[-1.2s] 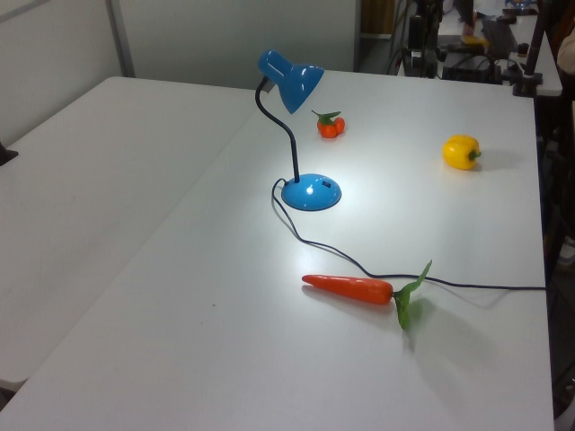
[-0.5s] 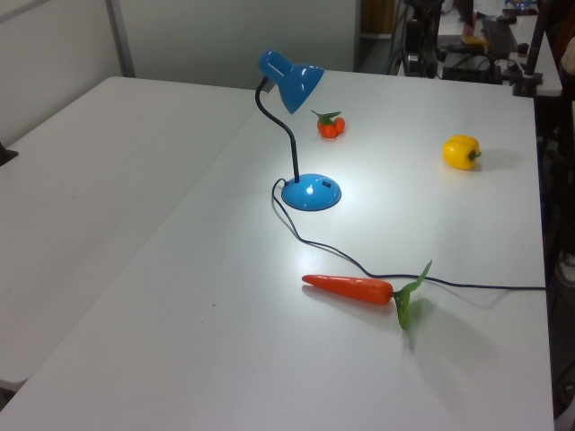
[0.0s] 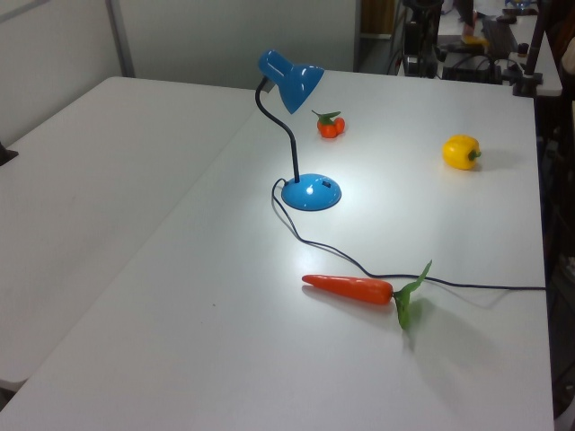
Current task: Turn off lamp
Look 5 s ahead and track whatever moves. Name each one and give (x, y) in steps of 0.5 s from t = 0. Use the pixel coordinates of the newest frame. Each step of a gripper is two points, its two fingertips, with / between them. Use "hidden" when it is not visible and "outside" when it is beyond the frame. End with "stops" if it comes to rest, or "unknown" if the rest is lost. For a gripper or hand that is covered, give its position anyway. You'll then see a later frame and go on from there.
gripper: (425, 55)/(413, 73) (417, 65)/(413, 72) (408, 70)/(408, 70) (381, 106)/(381, 106) (367, 136)/(367, 136) (343, 164)/(343, 164) (329, 180)/(329, 180) (329, 182)/(328, 182) (330, 185)/(330, 185) (349, 193)/(349, 193) (371, 166)/(371, 166)

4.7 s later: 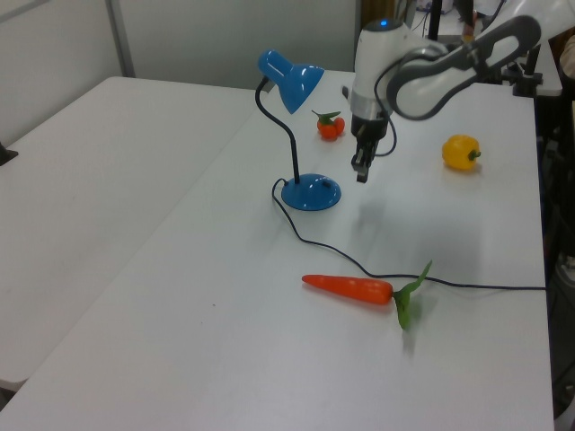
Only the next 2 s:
gripper: (361, 182)/(361, 182) (379, 146)/(378, 146) (398, 97)/(398, 97) (412, 80)/(411, 82) (417, 67)/(410, 82)

